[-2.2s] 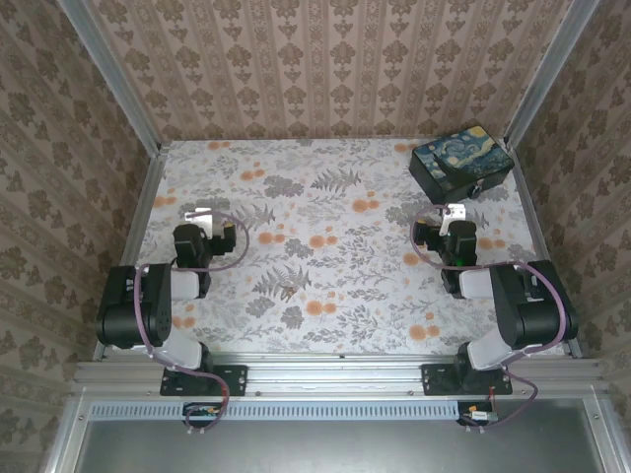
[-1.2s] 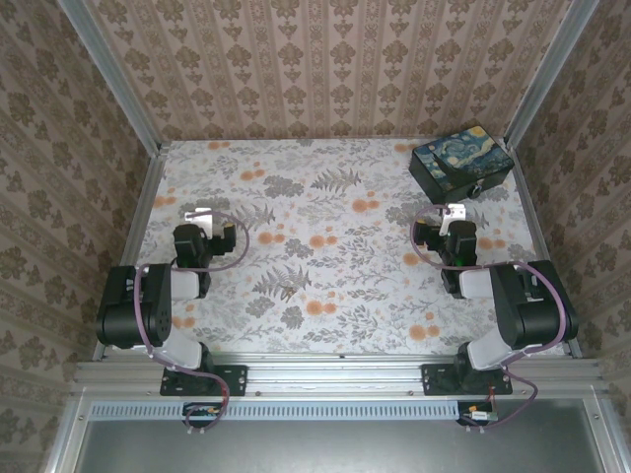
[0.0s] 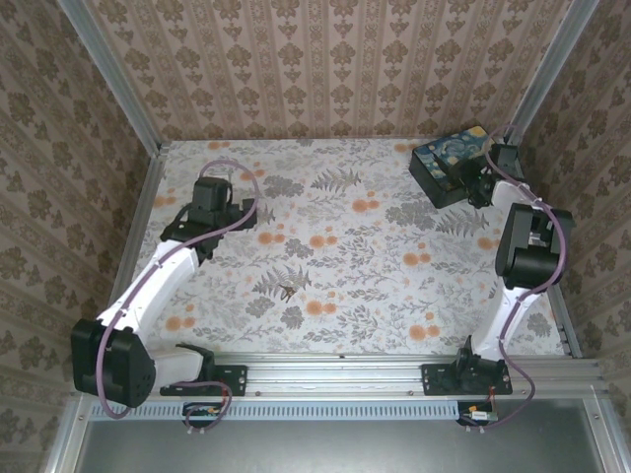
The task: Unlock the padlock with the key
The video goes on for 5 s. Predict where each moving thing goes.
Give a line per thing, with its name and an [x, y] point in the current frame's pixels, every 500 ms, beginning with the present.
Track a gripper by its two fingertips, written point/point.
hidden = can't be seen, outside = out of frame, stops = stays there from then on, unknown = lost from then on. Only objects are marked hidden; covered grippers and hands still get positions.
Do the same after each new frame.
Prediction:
Starry Night painted box: [461, 166] [446, 164] [373, 188] [345, 207] stops
small keys on a ring: [287, 292] [287, 292] [287, 292] [287, 292] [287, 292] [287, 292] [287, 292] [286, 295] [284, 291] [287, 277] [291, 272]
robot's left gripper: [209, 209]/[246, 206] [211, 203]/[250, 206] [216, 211]/[254, 213] [262, 246]/[292, 246] [271, 283]/[287, 276] [273, 286]/[284, 280] [282, 288]/[292, 281] [282, 289]/[285, 287] [284, 282]/[284, 282] [283, 270]/[283, 270] [289, 265]/[289, 265]
robot's right gripper: [454, 173]/[468, 192] [437, 175]/[446, 187] [365, 209]/[379, 217] [367, 230]/[387, 238] [369, 230]/[388, 236] [370, 232]/[389, 238] [370, 236]/[389, 242] [369, 238]/[388, 244] [349, 252]/[368, 254] [316, 265]/[330, 265] [300, 274]/[307, 265]

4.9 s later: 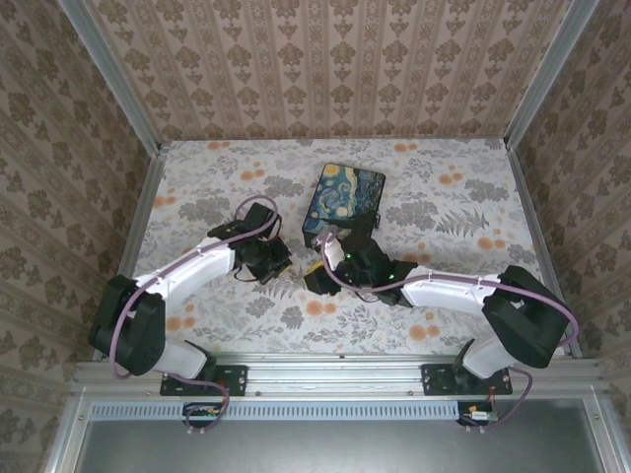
small keys on a ring: [290, 272] [294, 271] [295, 270] [296, 275] [297, 282] stops
robot's left gripper: [287, 267]/[287, 267] [290, 264]/[291, 264] [292, 263]/[292, 263] [289, 260]/[289, 260] [277, 285]/[286, 277] [284, 285]/[292, 278] [285, 288]/[291, 283] [286, 290]/[290, 286] [288, 288]/[289, 287] [293, 286]/[293, 286] [293, 277]/[293, 277]
robot's right gripper: [304, 277]/[311, 270] [296, 278]/[302, 269] [292, 269]/[297, 261] [294, 262]/[294, 262] [313, 252]/[318, 247] [321, 257]/[327, 253] [322, 257]/[328, 253] [324, 260]/[330, 256] [325, 266]/[331, 262] [315, 282]/[320, 277] [307, 288]/[311, 282]

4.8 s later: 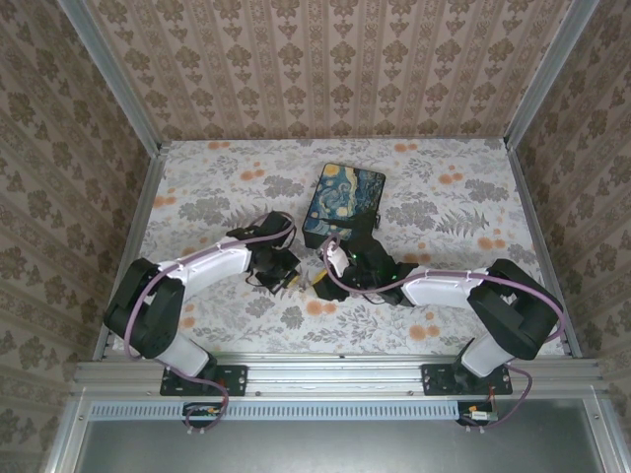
small keys on a ring: [302, 285] [300, 277] [299, 276] [298, 275] [296, 274] [295, 274] [294, 275] [294, 275] [294, 275] [295, 275] [301, 279]
robot's left gripper: [293, 280]/[293, 280] [293, 274]/[293, 273] [292, 271]/[292, 271] [292, 271]/[292, 271] [292, 270]/[292, 270] [290, 268]/[290, 268] [289, 268]/[289, 268] [289, 267]/[289, 266] [290, 267]/[290, 267] [289, 265]/[290, 264] [277, 251]/[282, 247]
robot's right gripper: [311, 286]/[315, 281] [300, 288]/[304, 282] [298, 284]/[300, 280] [300, 280]/[300, 279] [299, 277]/[299, 277] [301, 277]/[308, 269] [293, 278]/[300, 269] [293, 278]/[299, 270] [295, 275]/[297, 272] [296, 274]/[296, 274] [303, 278]/[303, 278]

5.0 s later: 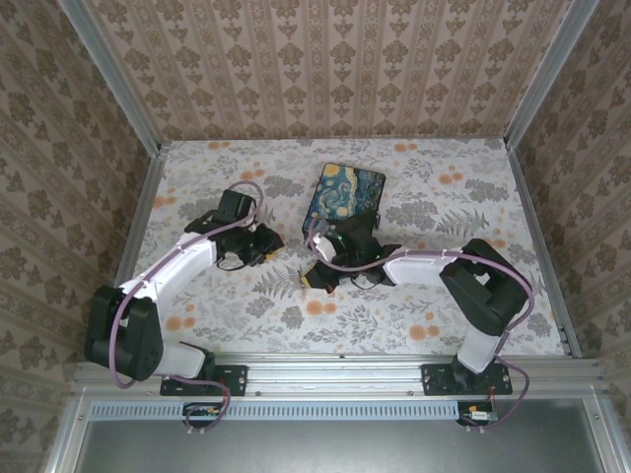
small keys on a ring: [301, 279] [311, 276] [318, 275] [319, 273] [319, 270] [319, 268] [321, 265] [316, 238] [312, 229] [310, 227] [316, 228]
robot's left gripper: [277, 252]/[282, 247] [297, 233]/[301, 232] [311, 238]/[314, 239] [316, 245]/[319, 246] [320, 253]/[323, 255] [320, 257]/[323, 258] [322, 255]/[322, 255] [310, 227]/[310, 227] [310, 217]/[310, 217] stops
robot's right gripper: [303, 279]/[303, 279] [312, 273]/[312, 273] [322, 274]/[322, 274] [323, 270]/[323, 270] [322, 266]/[322, 266] [322, 265]/[322, 265] [323, 264]/[323, 263] [321, 244]/[326, 243] [315, 225]/[320, 226] [313, 225]/[314, 226] [315, 228]/[315, 228]

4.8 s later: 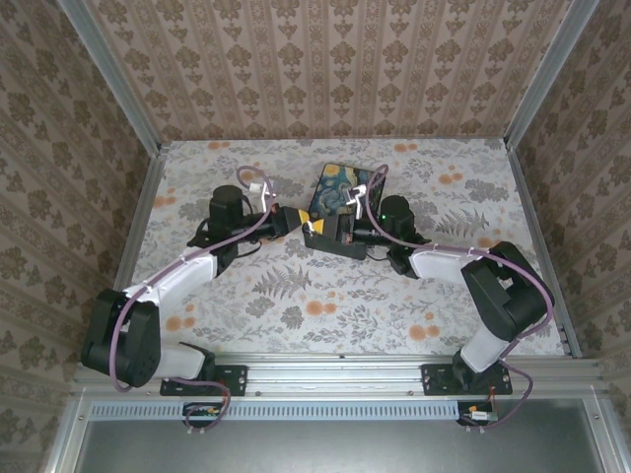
Starry Night painted box: [344, 211] [344, 211] [345, 210] [348, 208] [335, 196] [326, 204] [326, 204] [328, 201] [329, 196] [329, 197] [325, 207]
small keys on a ring: [311, 228] [325, 228] [367, 223] [434, 215] [432, 219] [400, 232] [401, 233] [399, 234] [398, 235] [391, 237] [372, 250]
robot's left gripper: [307, 217]/[307, 217] [296, 225]/[303, 220] [313, 229]/[329, 226] [386, 239]/[404, 240] [352, 231]/[370, 229] [308, 245]/[327, 243] [318, 251]/[338, 250] [323, 234]/[340, 233] [326, 228]/[339, 227] [327, 228]/[334, 227] [312, 231]/[319, 229]
robot's right gripper: [314, 226]/[314, 226] [319, 229]/[319, 229] [375, 216]/[375, 216] [433, 216]/[433, 216] [435, 219]/[435, 219] [403, 229]/[403, 229] [404, 231]/[404, 231] [402, 234]/[402, 234] [402, 234]/[402, 234] [392, 239]/[392, 239] [365, 268]/[365, 268]

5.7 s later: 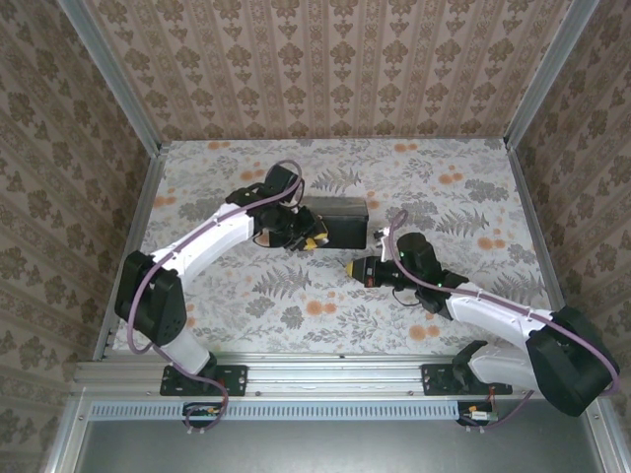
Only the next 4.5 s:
small keys on a ring: [345, 267] [341, 259] [387, 251] [412, 249] [427, 246] [427, 241] [422, 240] [416, 240] stops
small metal padlock: [320, 241] [340, 252] [340, 252] hidden hidden hidden hidden hidden hidden hidden
robot's left gripper: [318, 242]/[323, 237] [326, 237]/[327, 236] [313, 214]/[329, 214] [348, 240]/[346, 261] [354, 257]/[341, 274] [351, 251]/[337, 262] [349, 248]/[341, 254] [352, 247]/[338, 259] [348, 244]/[336, 253] [347, 244]/[339, 250]
robot's right gripper: [348, 267]/[348, 267] [345, 260]/[345, 260] [387, 250]/[387, 250] [414, 252]/[414, 252] [434, 247]/[434, 247] [431, 241]/[431, 241] [426, 240]/[426, 240] [413, 244]/[413, 244] [418, 238]/[418, 238] [417, 238]/[417, 238]

